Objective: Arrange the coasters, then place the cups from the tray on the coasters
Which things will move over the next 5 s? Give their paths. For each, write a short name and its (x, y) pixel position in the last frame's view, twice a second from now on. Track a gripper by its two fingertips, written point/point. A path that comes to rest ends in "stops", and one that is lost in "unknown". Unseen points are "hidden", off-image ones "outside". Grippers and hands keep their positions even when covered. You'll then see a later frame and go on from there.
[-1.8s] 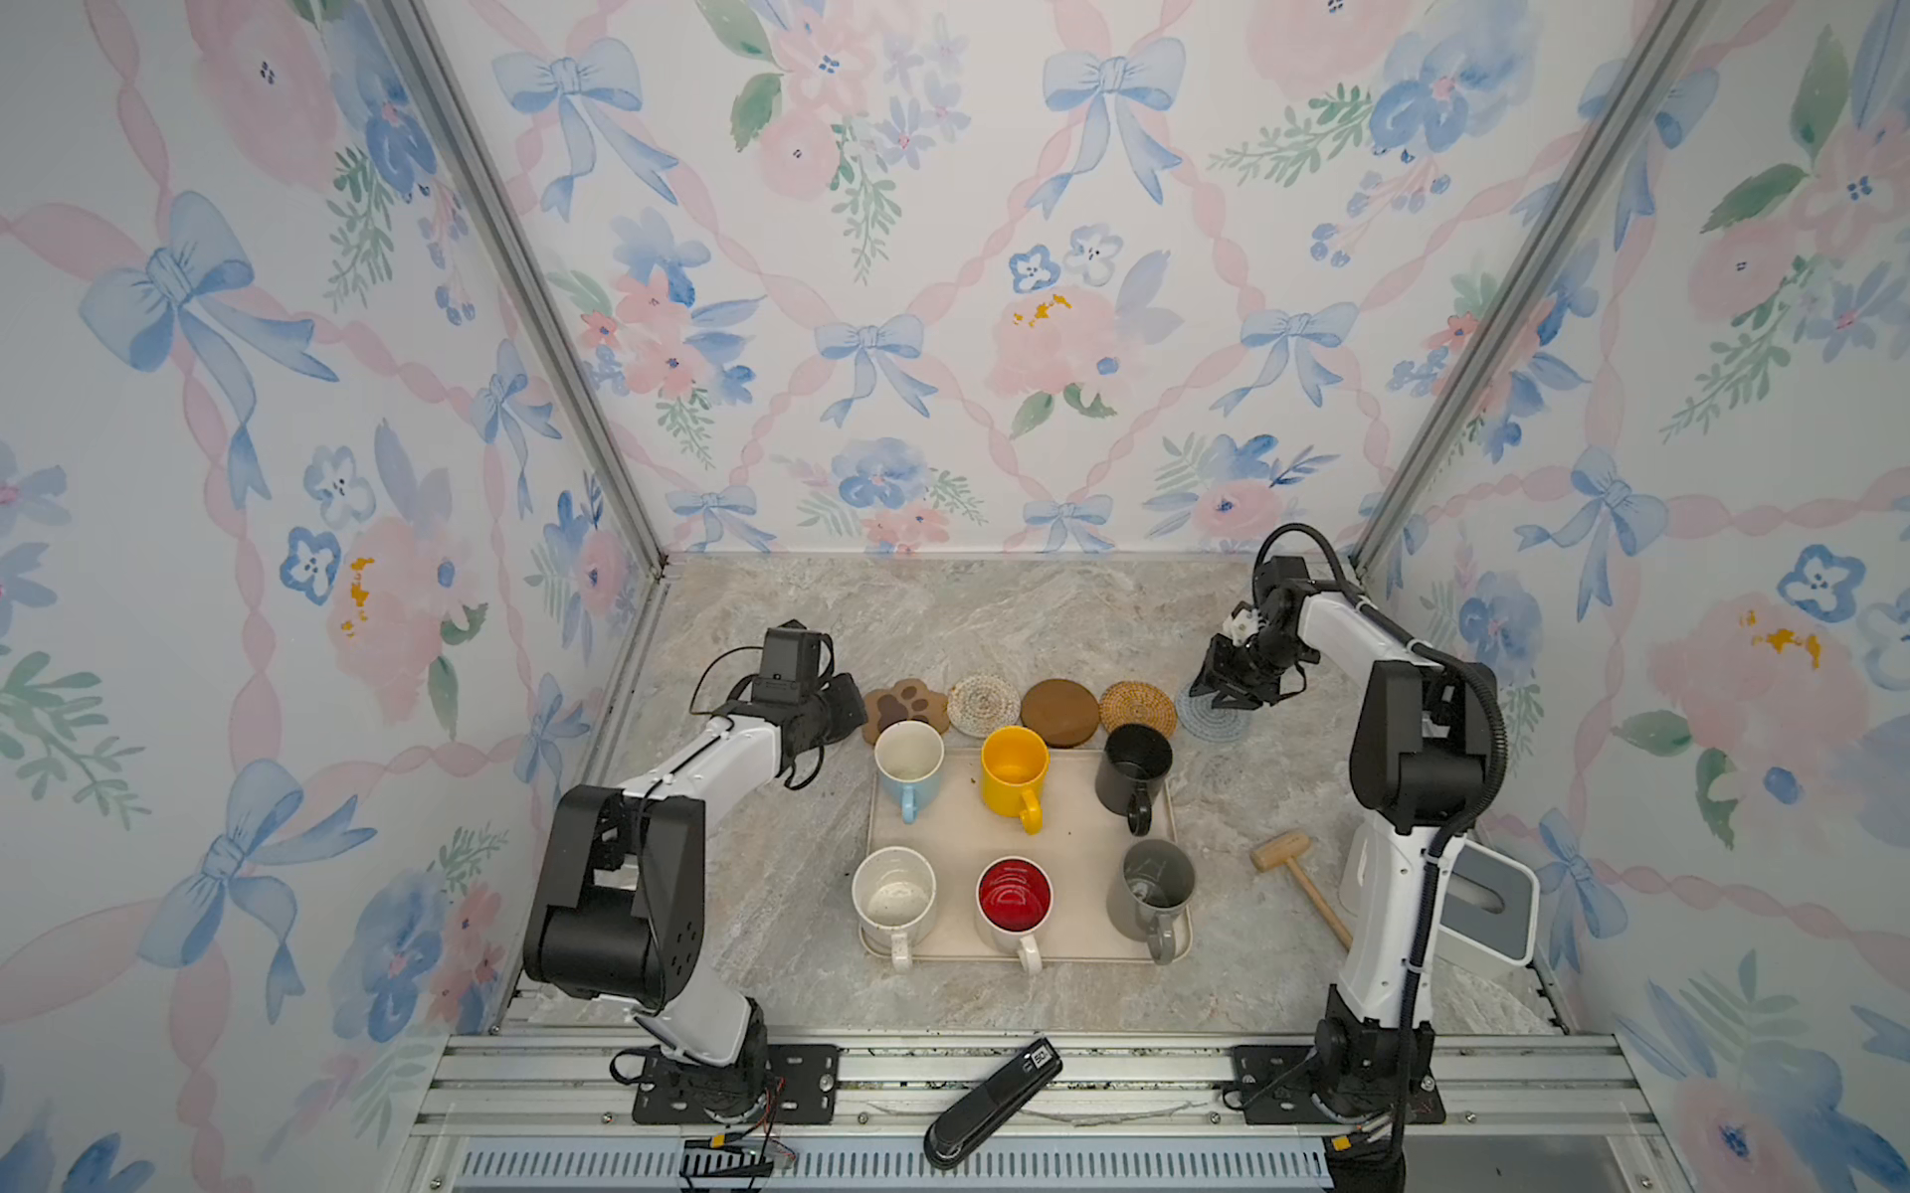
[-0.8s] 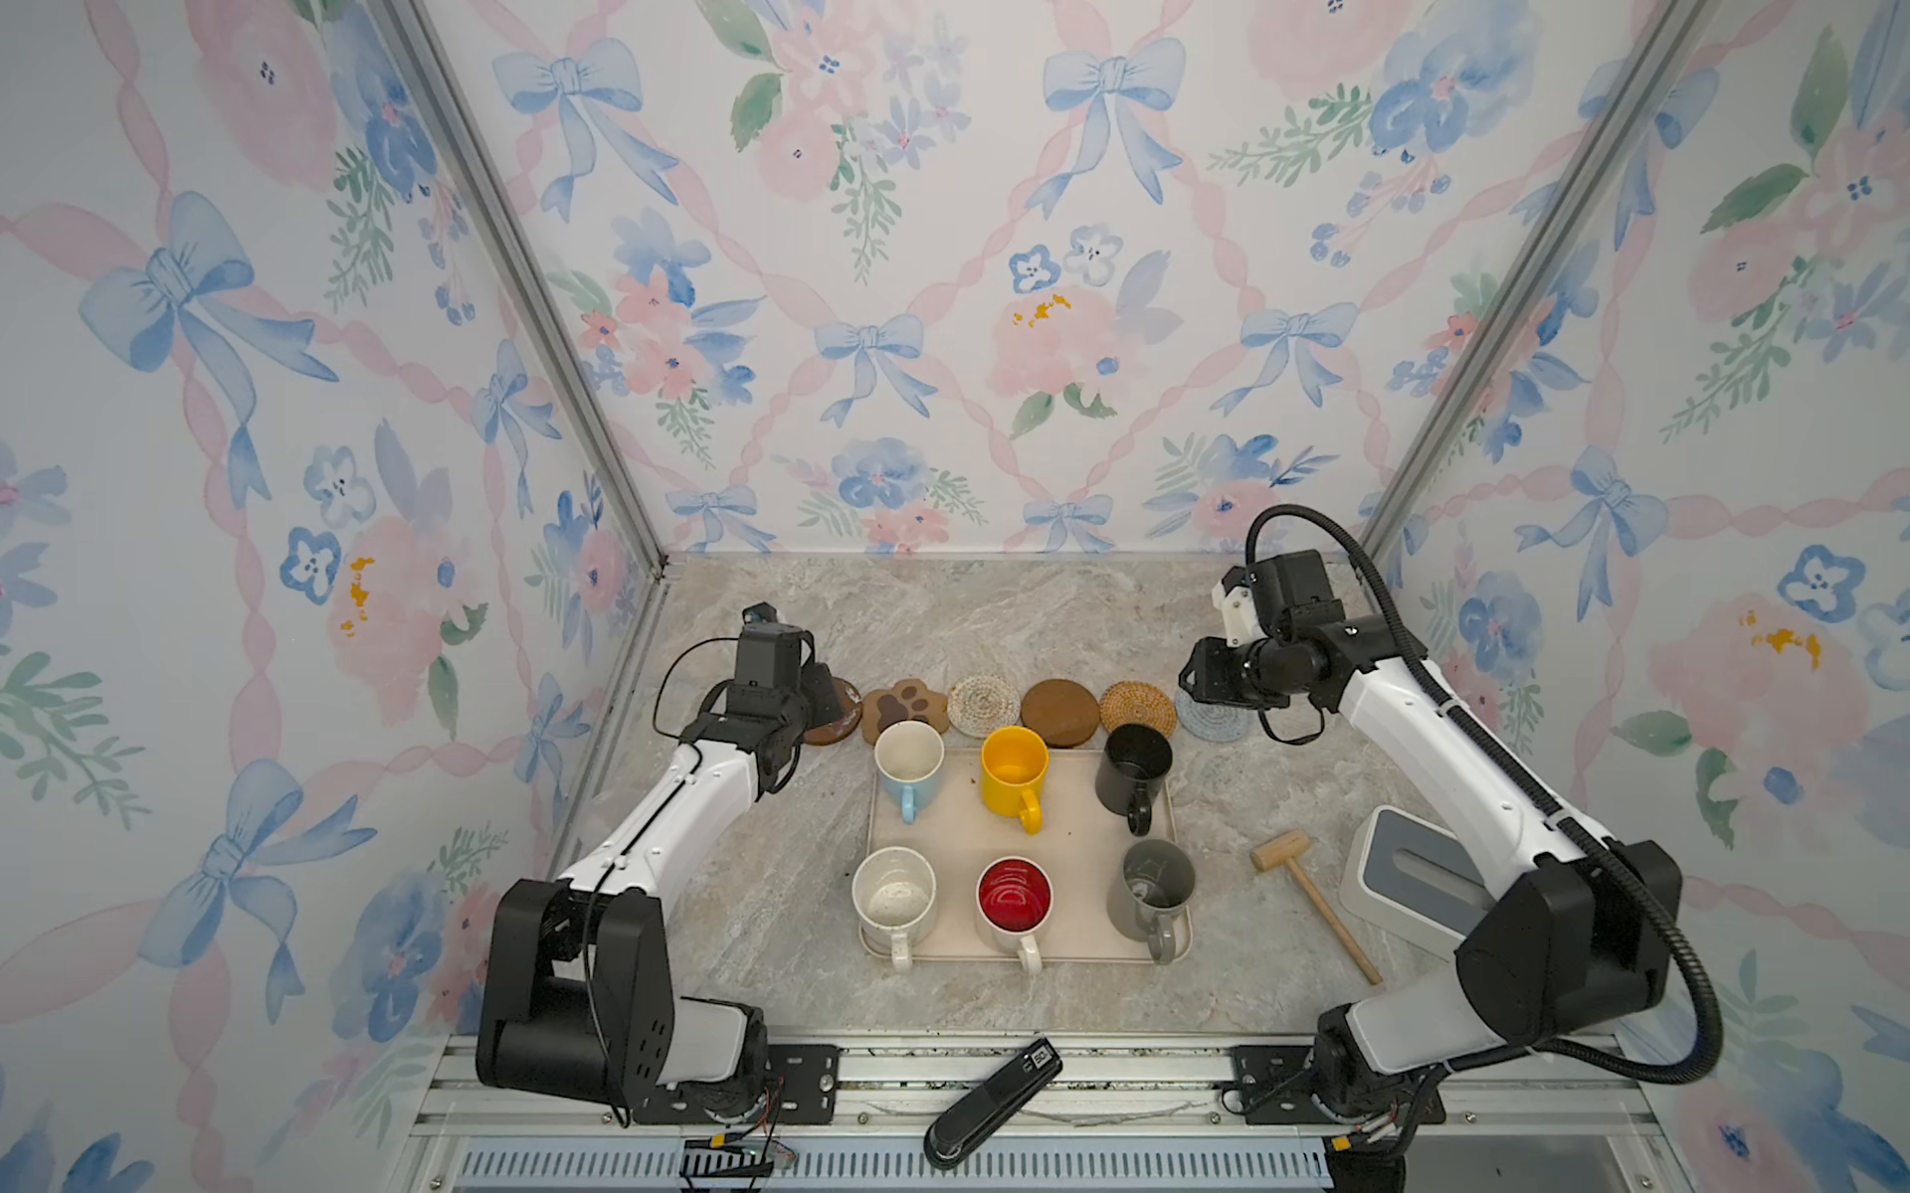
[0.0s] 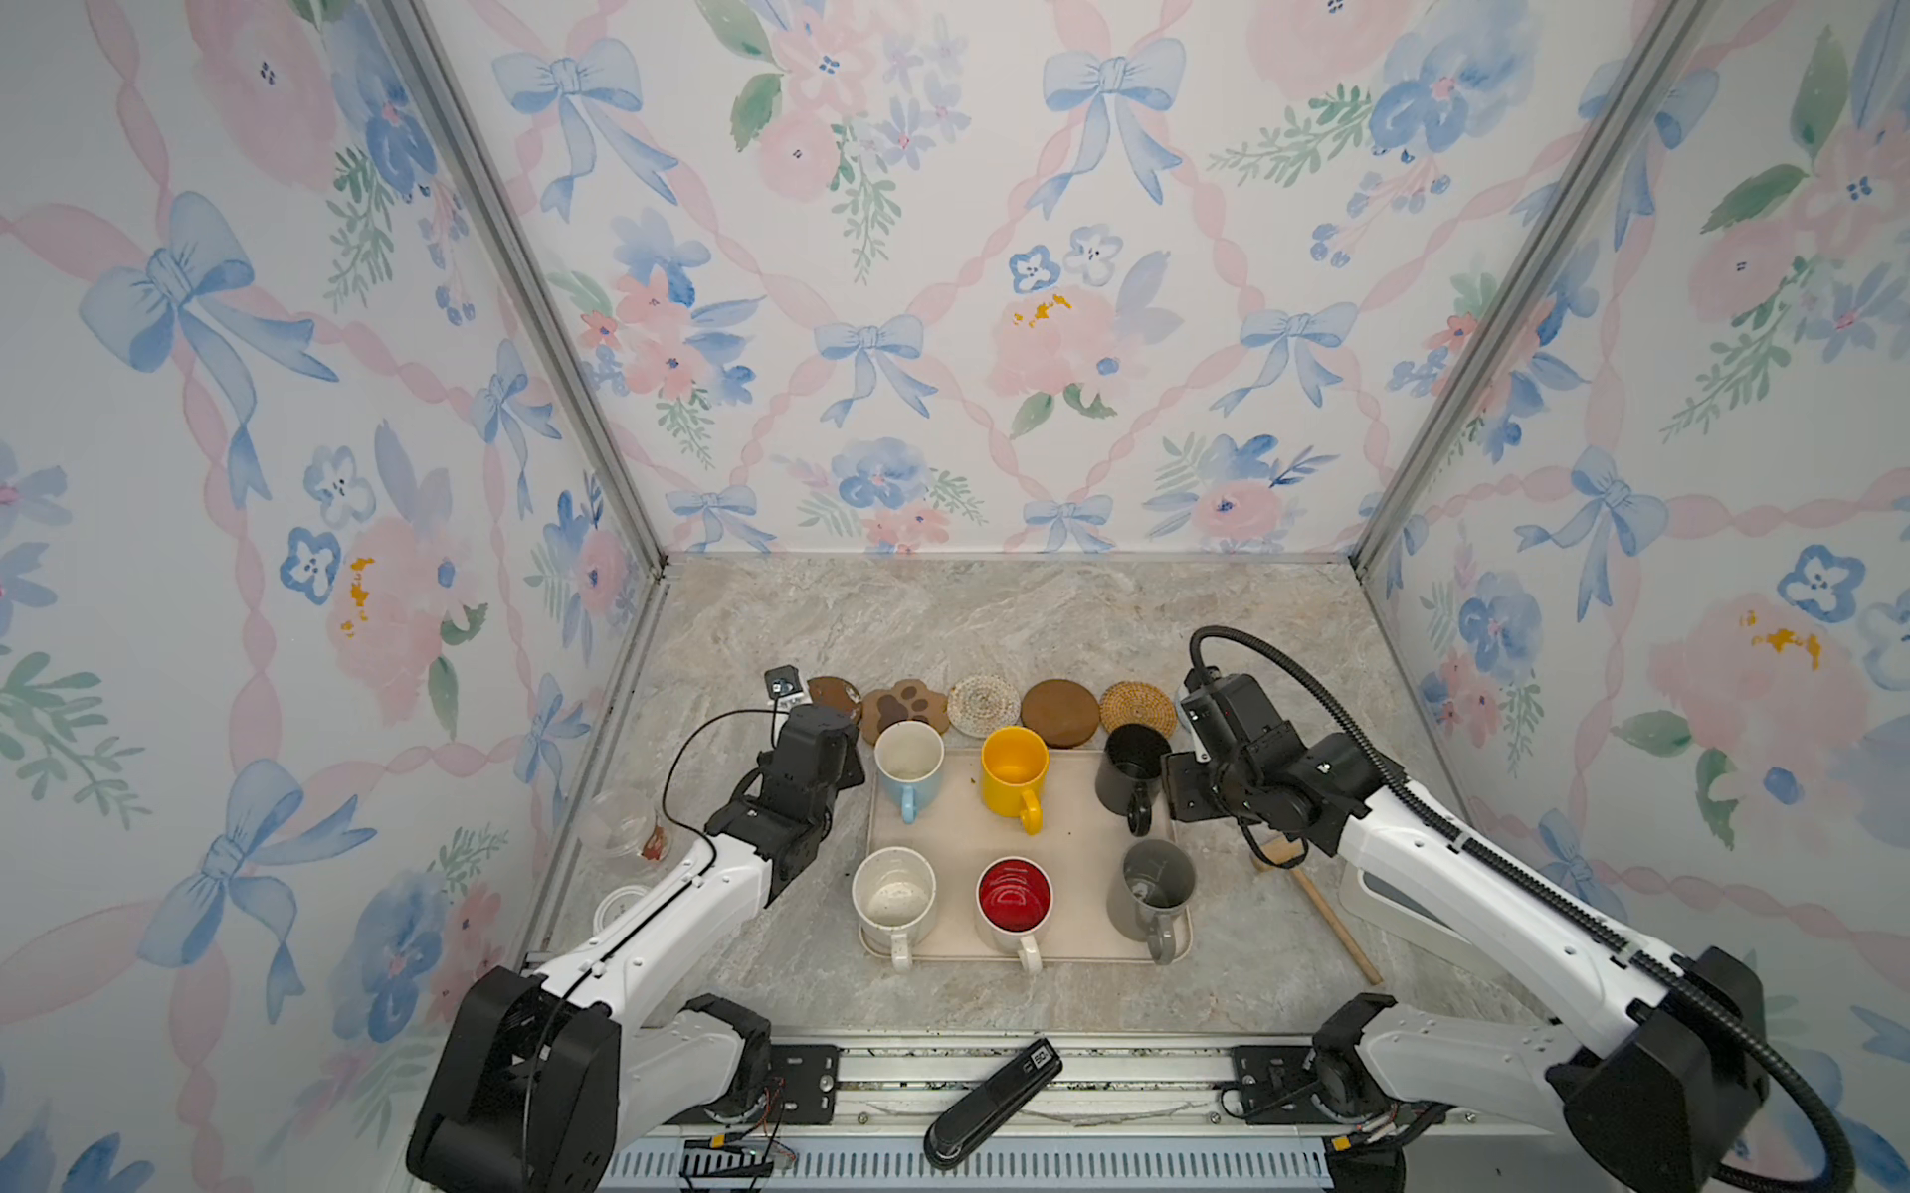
black mug: (1134, 775) (1134, 775) (1134, 775) (1136, 773) (1138, 769) (1139, 765) (1137, 757) (1146, 741) (1179, 715) (1206, 693) (1218, 686)
robot's right gripper: (1163, 782)/(1211, 775) (1127, 795)/(1172, 791) (1123, 803)/(1157, 802) (1136, 802)/(1147, 802) (1142, 799)/(1153, 798) (1144, 792)/(1155, 791) (1140, 784)/(1152, 782) (1146, 770)/(1157, 769) (1178, 743)/(1190, 742) (1213, 714)/(1225, 715) (1221, 706)/(1232, 707)

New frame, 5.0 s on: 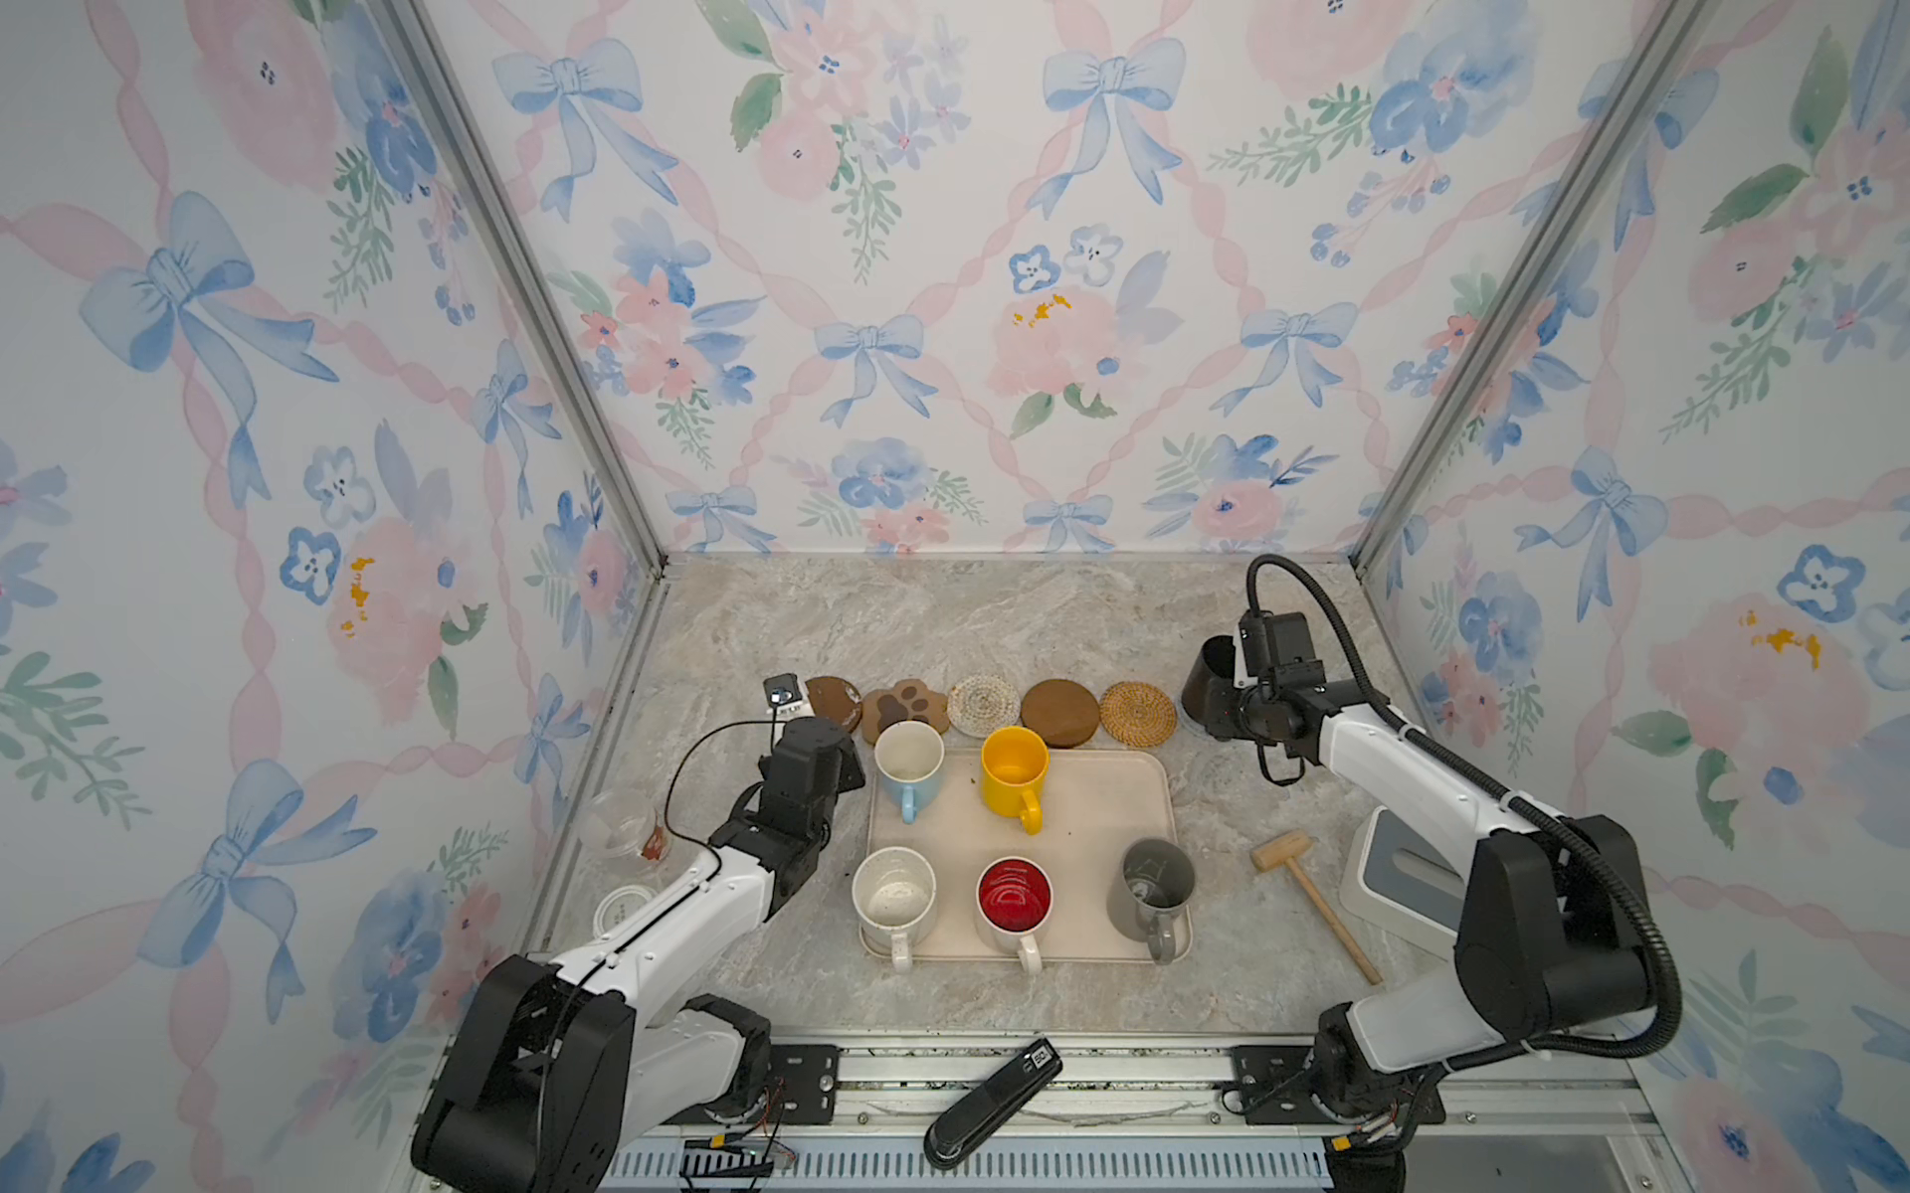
robot's left gripper: (813, 733)/(832, 728) (812, 733)/(832, 727) (811, 733)/(831, 727) (810, 732)/(830, 727) (811, 733)/(830, 727) (810, 732)/(830, 726) (807, 731)/(827, 725) (807, 731)/(827, 725) (850, 722)/(874, 719) (895, 769)/(923, 773) (888, 797)/(917, 801)
robot's right gripper: (1220, 707)/(1232, 708) (1225, 703)/(1236, 704) (1226, 704)/(1237, 705) (1224, 703)/(1235, 704) (1221, 703)/(1232, 704) (1221, 703)/(1232, 704) (1221, 704)/(1232, 705) (1217, 688)/(1253, 693) (1202, 651)/(1252, 660) (1175, 652)/(1227, 663) (1162, 657)/(1213, 668)

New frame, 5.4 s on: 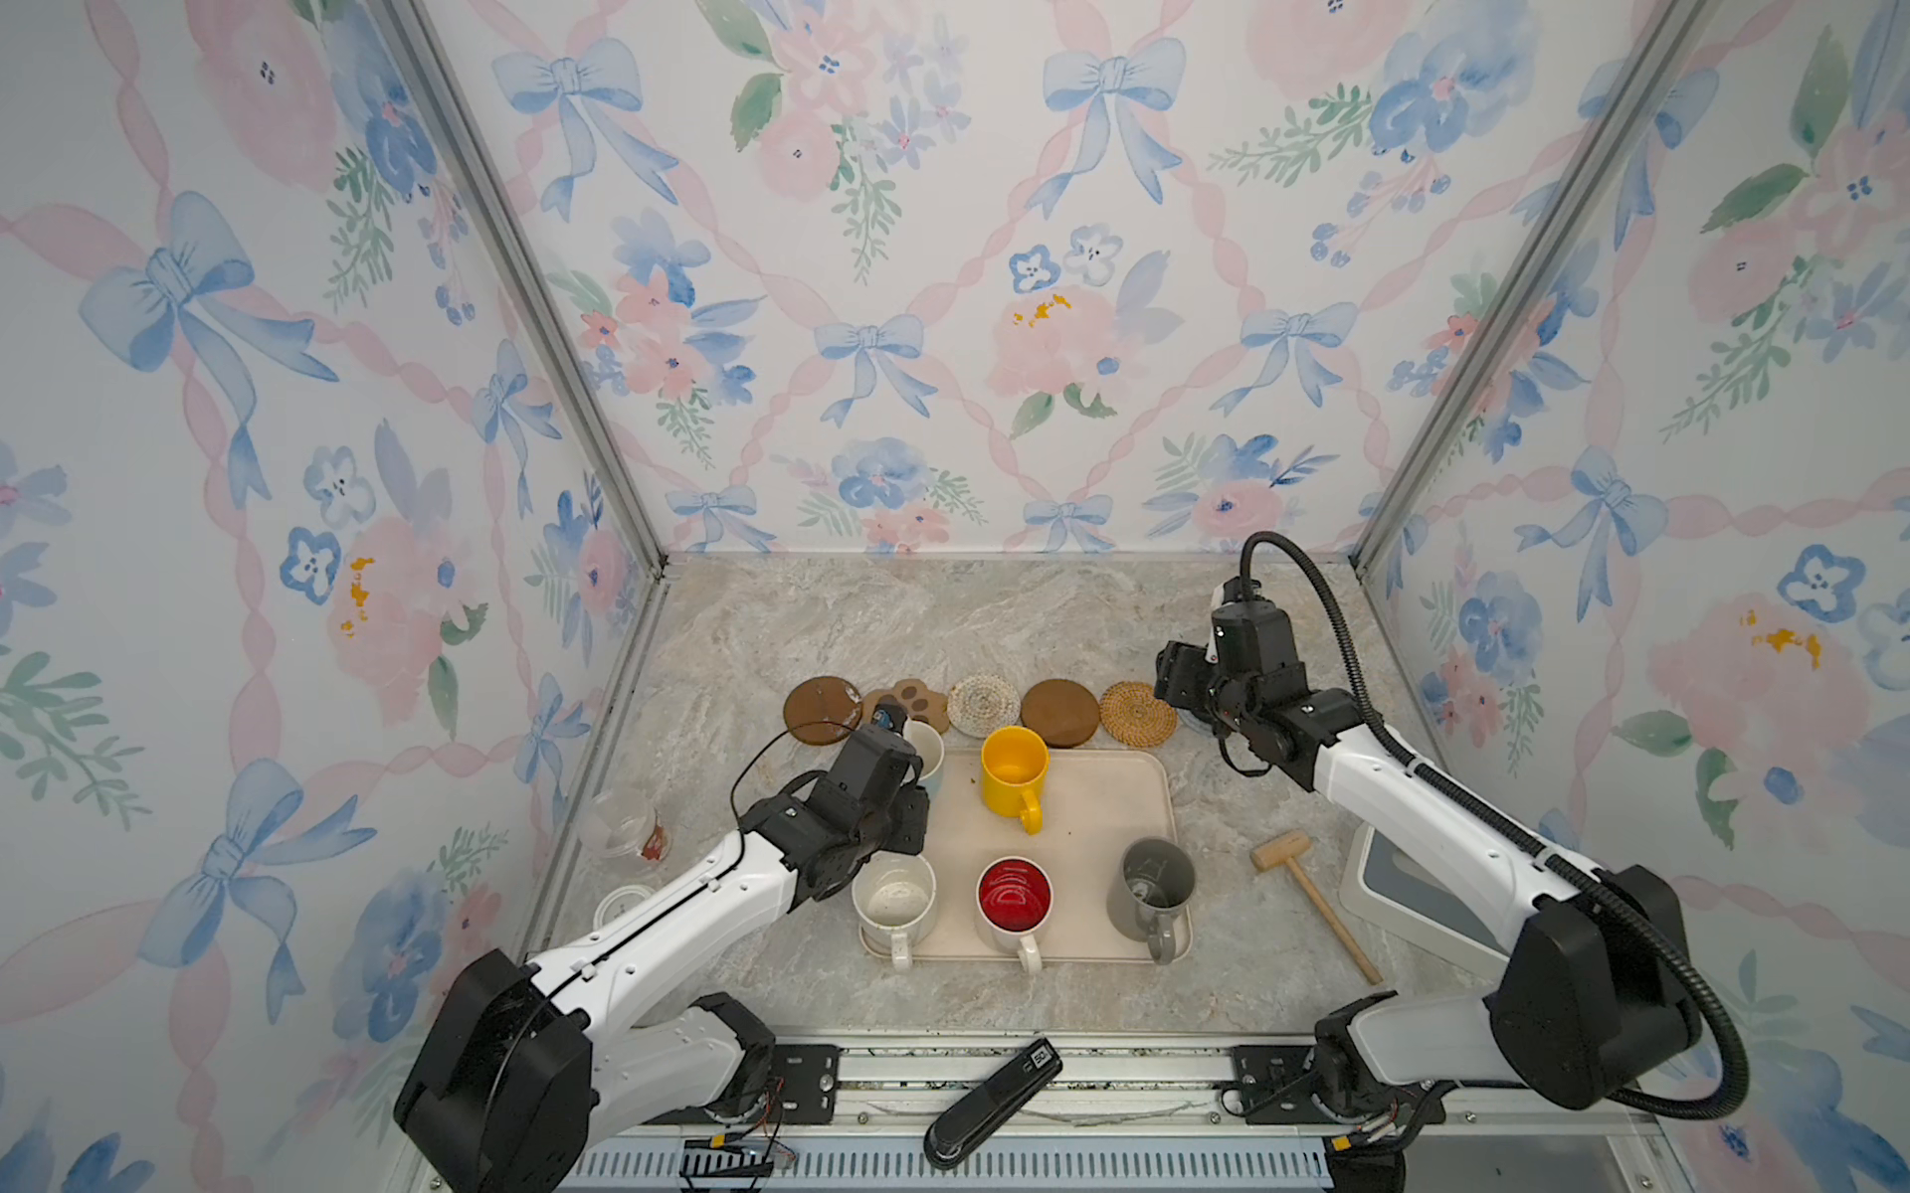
light blue mug: (910, 767) (910, 767) (910, 767) (910, 767) (910, 767) (907, 763) (889, 743) (833, 707) (812, 697) stops
robot's left gripper: (895, 803)/(923, 807) (890, 805)/(917, 807) (886, 803)/(909, 803) (891, 797)/(912, 798) (892, 798)/(909, 799) (892, 798)/(896, 798) (881, 777)/(885, 777) (834, 738)/(838, 738) (816, 732)/(819, 731) (817, 727)/(820, 726) (817, 716)/(821, 715)

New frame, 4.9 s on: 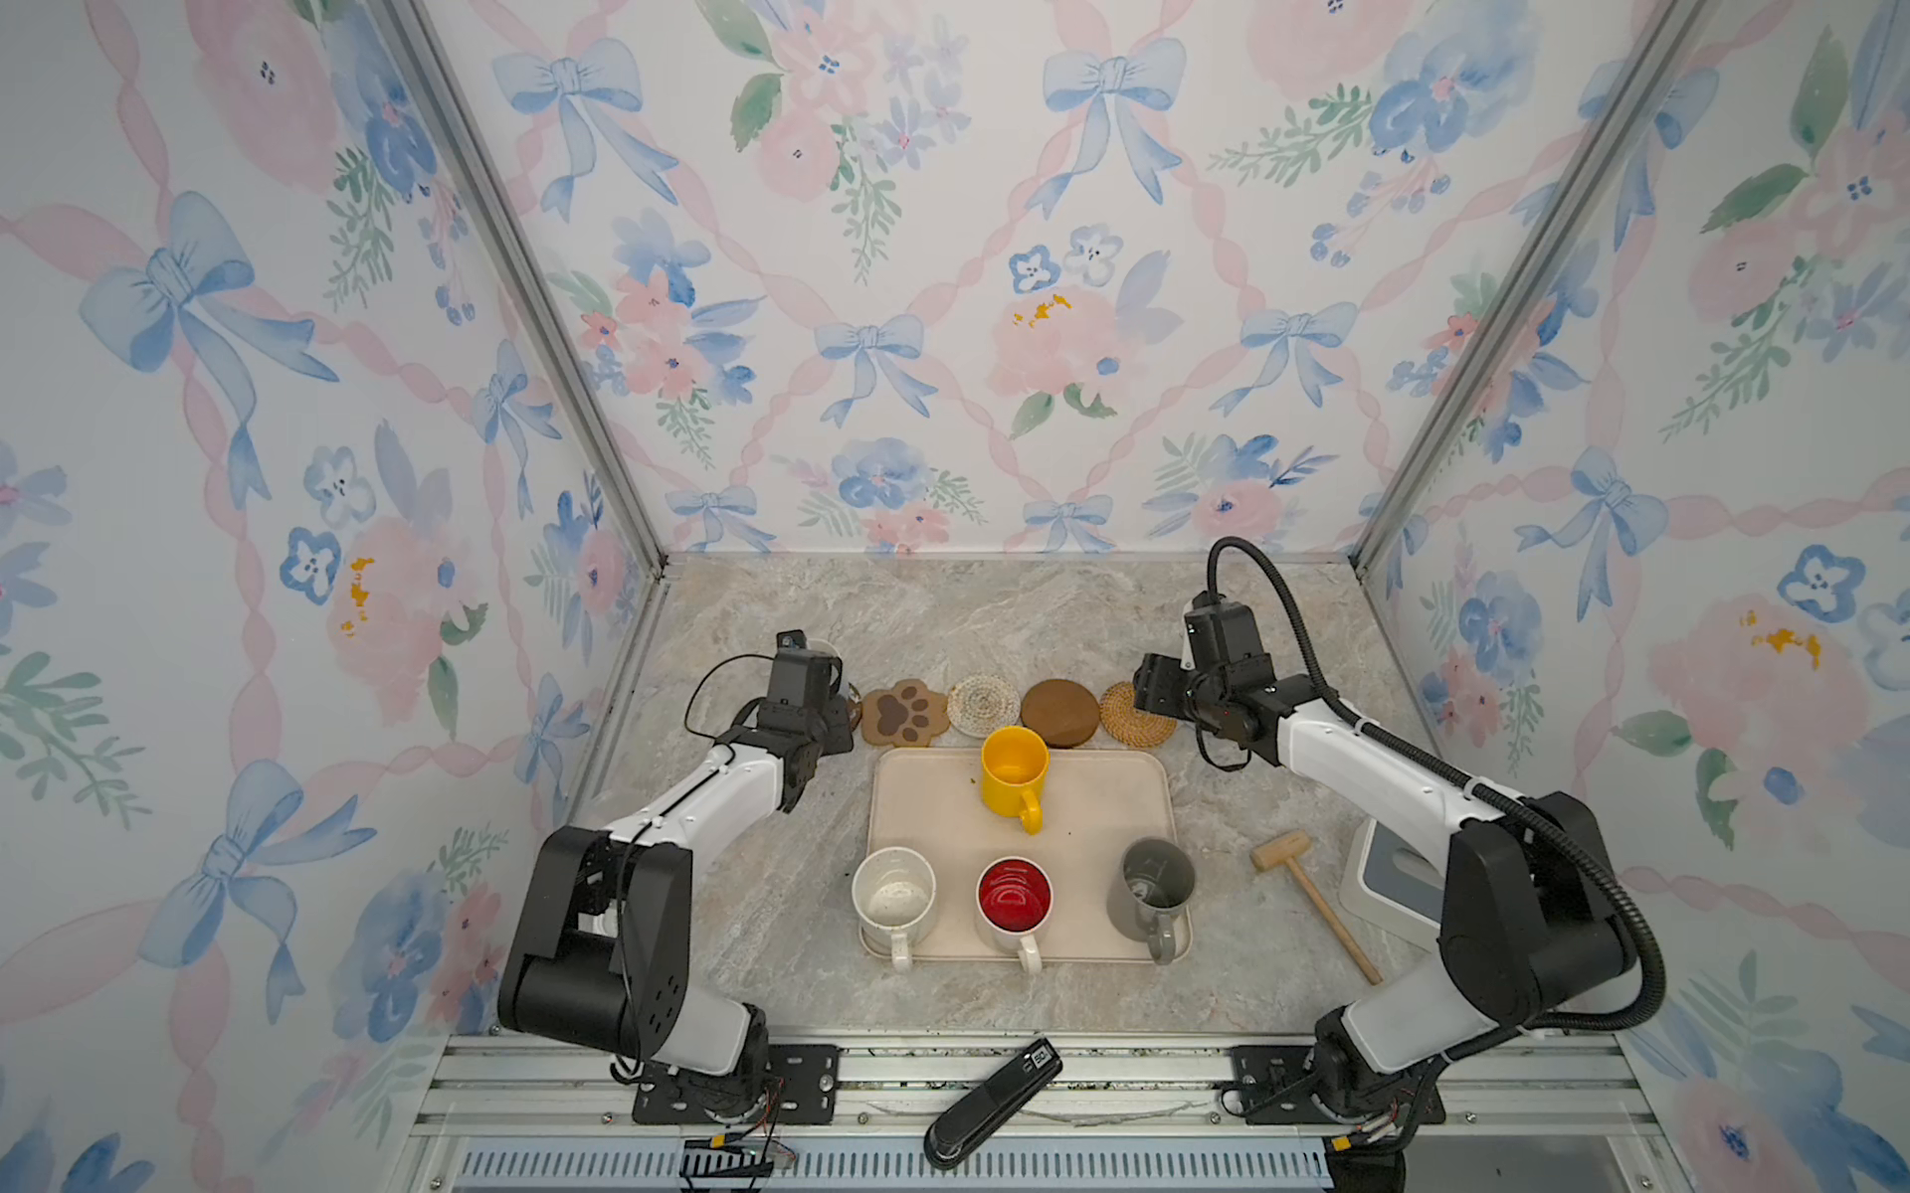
robot's left gripper: (817, 717)/(820, 716) (817, 716)/(820, 715) (814, 718)/(817, 717) (814, 720)/(819, 719) (805, 713)/(829, 710) (805, 688)/(830, 684) (885, 710)/(911, 708) stops
robot's right gripper: (1136, 677)/(1184, 687) (1136, 677)/(1183, 687) (1133, 677)/(1180, 687) (1133, 676)/(1180, 686) (1131, 676)/(1178, 685) (1128, 677)/(1175, 686) (1075, 672)/(1121, 673) (1038, 746)/(1083, 735) (1028, 796)/(1073, 780) (1022, 822)/(1064, 806) (1019, 814)/(1051, 804)

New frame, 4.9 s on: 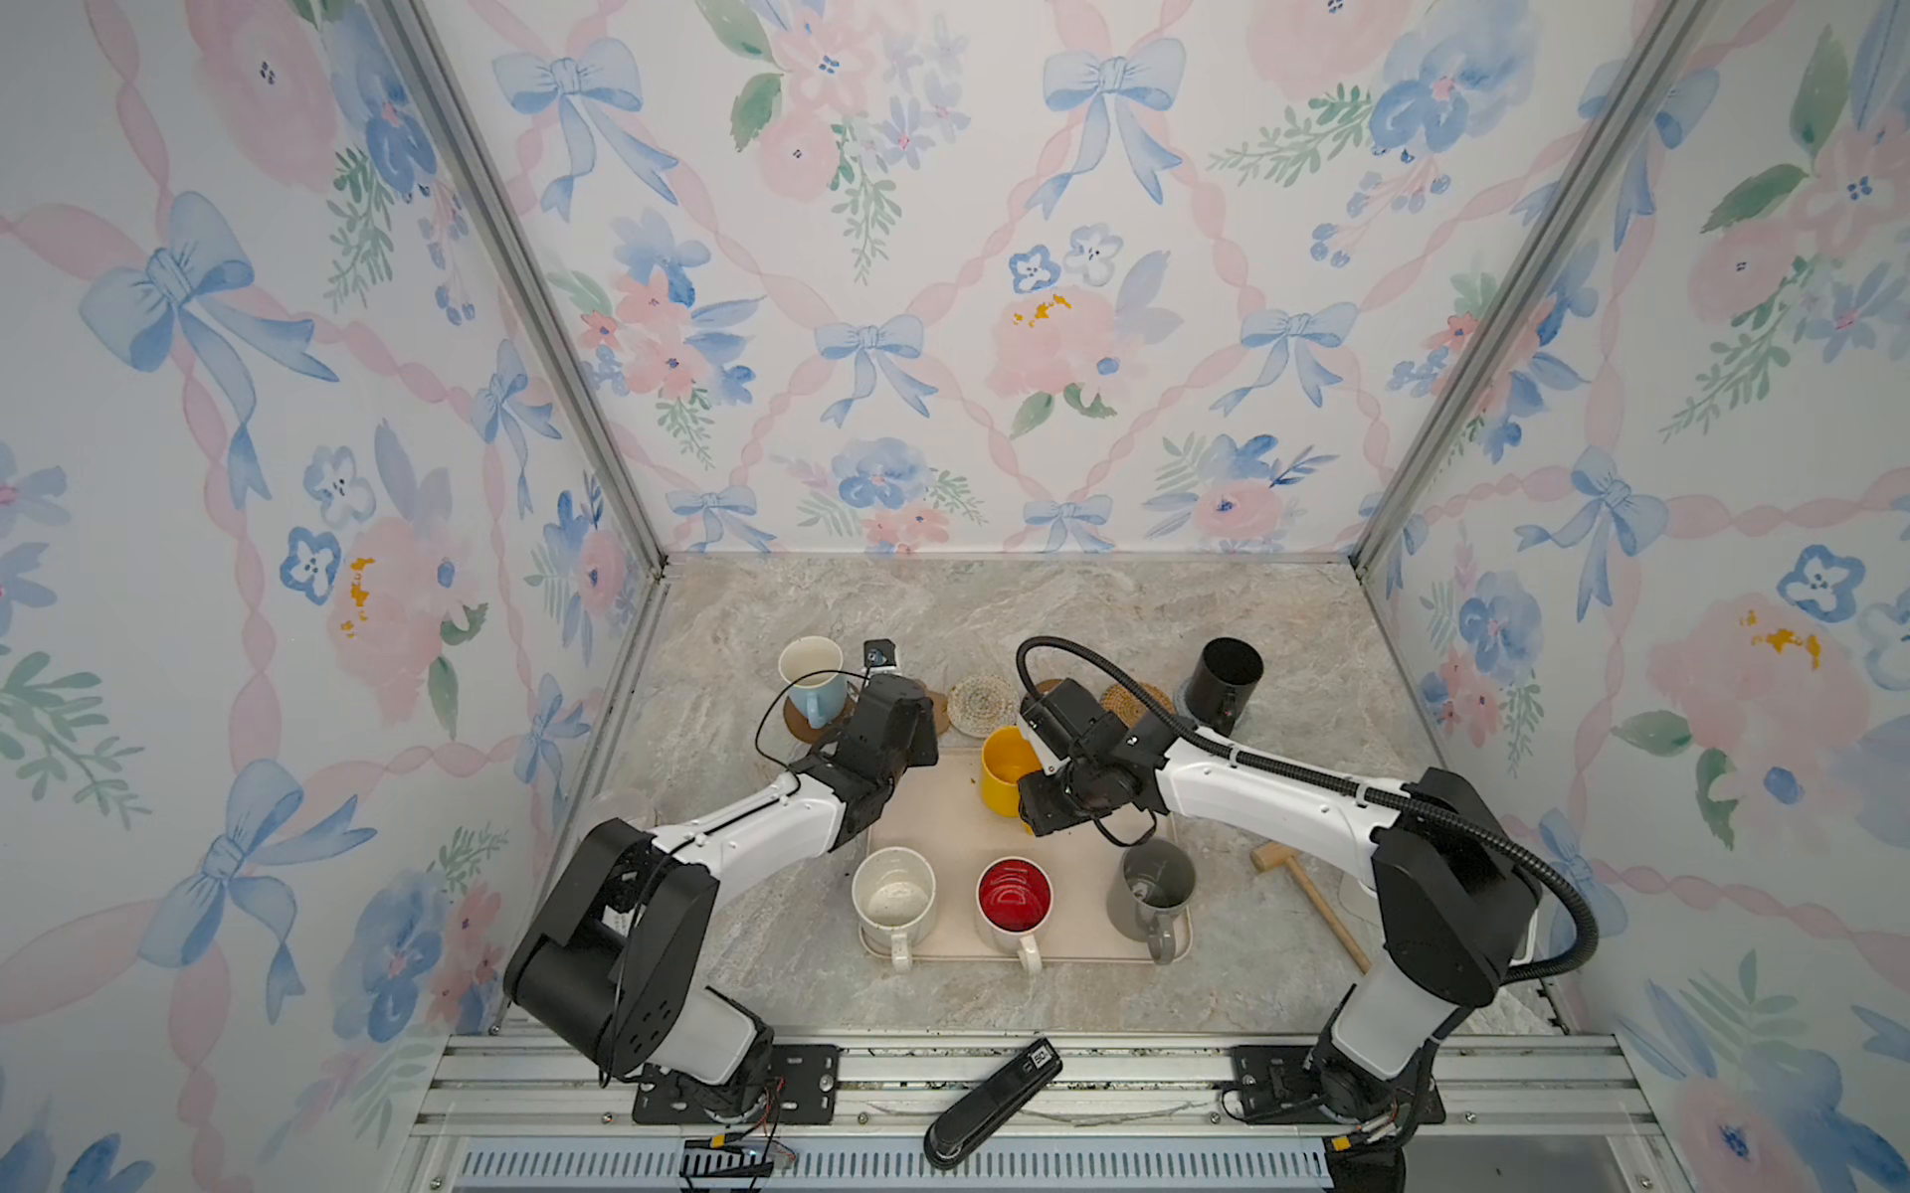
yellow mug: (1015, 775) (1015, 775) (1015, 775) (1013, 774) (1012, 772) (1034, 755) (1092, 717) (1131, 692) stops
robot's right gripper: (1020, 816)/(1053, 805) (1016, 814)/(1047, 803) (1014, 812)/(1038, 805) (1019, 813)/(1030, 810) (1020, 810)/(1030, 807) (1038, 794)/(1048, 790) (1105, 742)/(1115, 739) (1134, 718)/(1144, 716) stops

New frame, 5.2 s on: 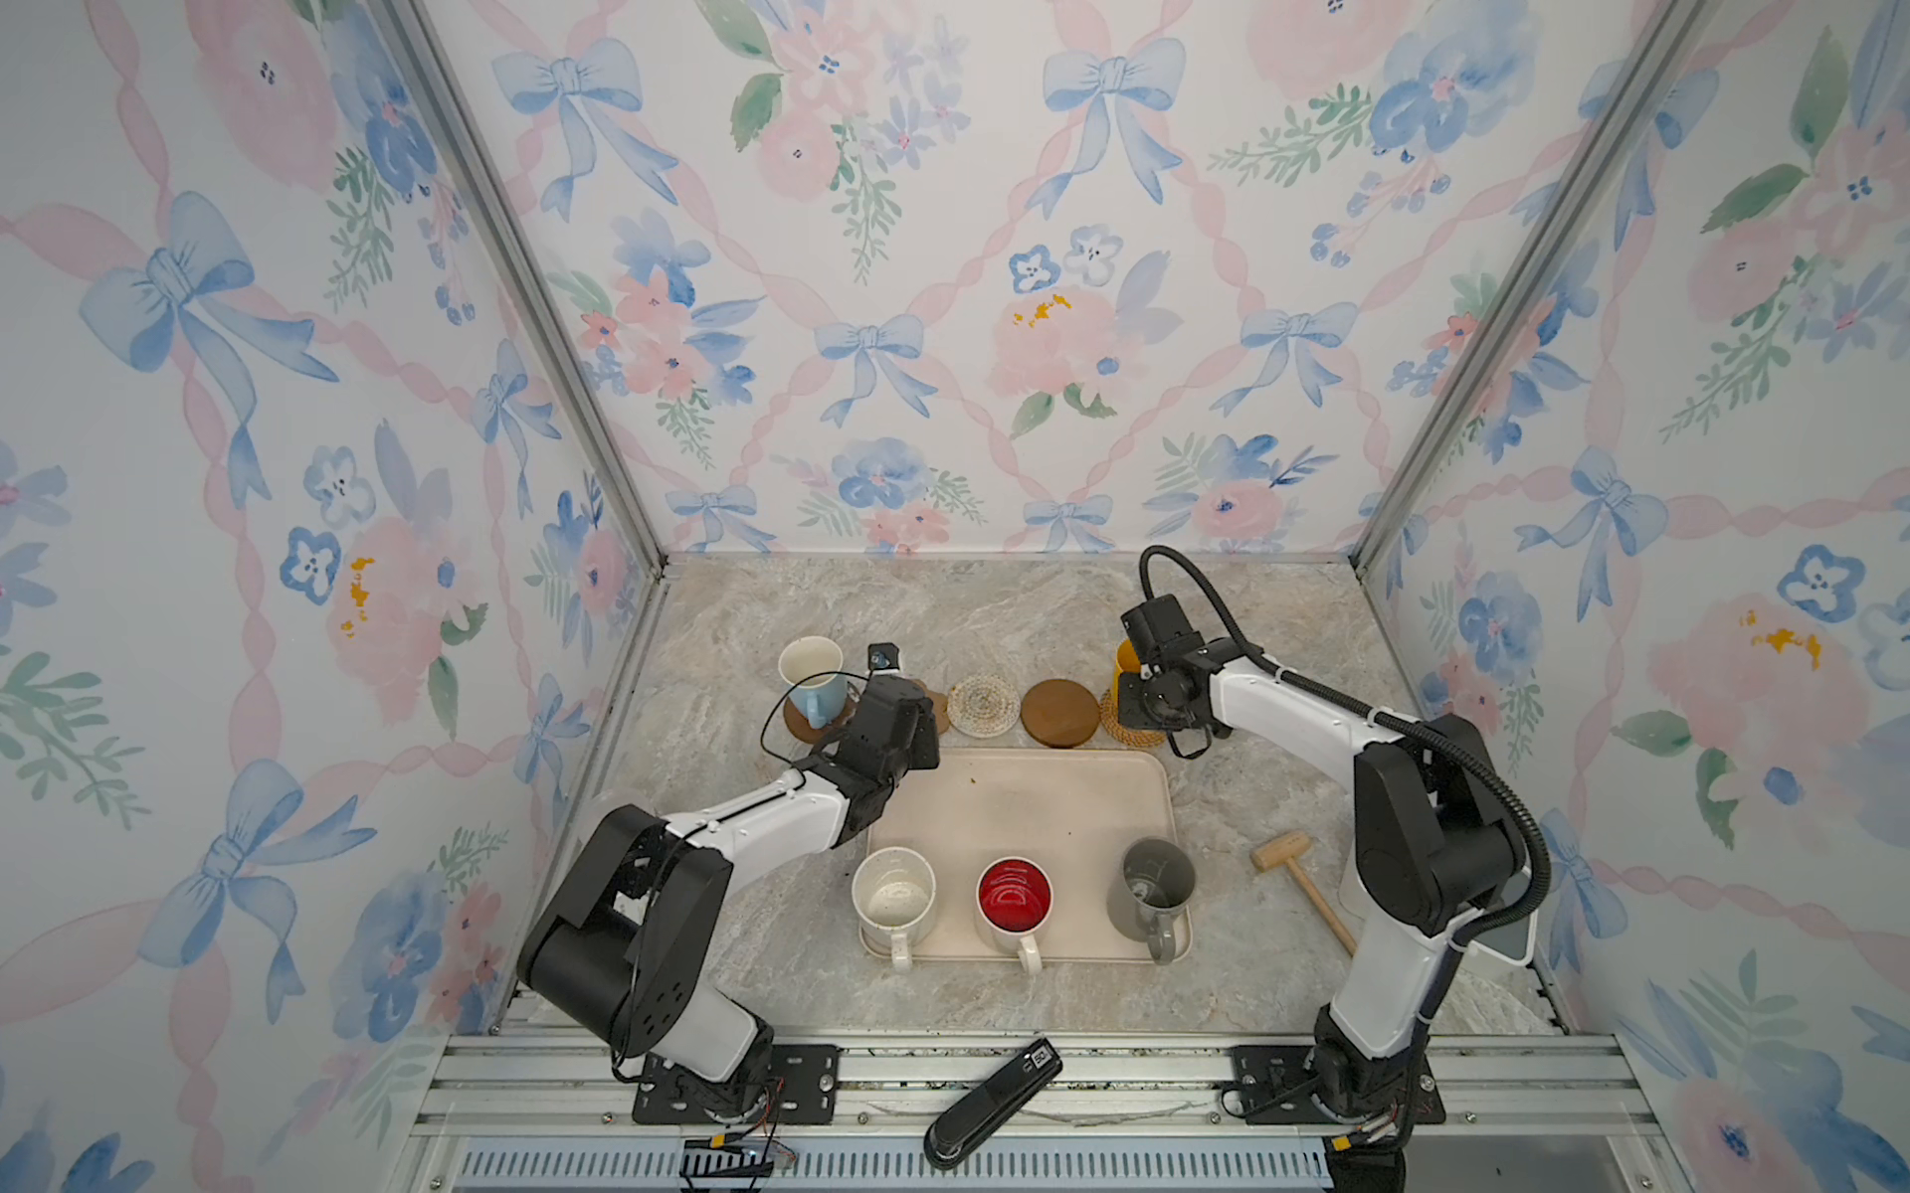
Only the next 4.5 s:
robot's left gripper: (900, 718)/(925, 716) (900, 718)/(925, 716) (900, 718)/(925, 716) (900, 718)/(925, 716) (900, 718)/(925, 716) (900, 718)/(925, 716) (904, 722)/(932, 723) (866, 782)/(896, 783) (901, 847)/(929, 852) (925, 908)/(945, 914)
robot's right gripper: (1140, 709)/(1150, 709) (1141, 715)/(1151, 715) (1140, 715)/(1150, 716) (1140, 716)/(1150, 716) (1134, 716)/(1157, 718) (1129, 713)/(1176, 717) (1142, 697)/(1192, 703) (1135, 700)/(1185, 705) stops

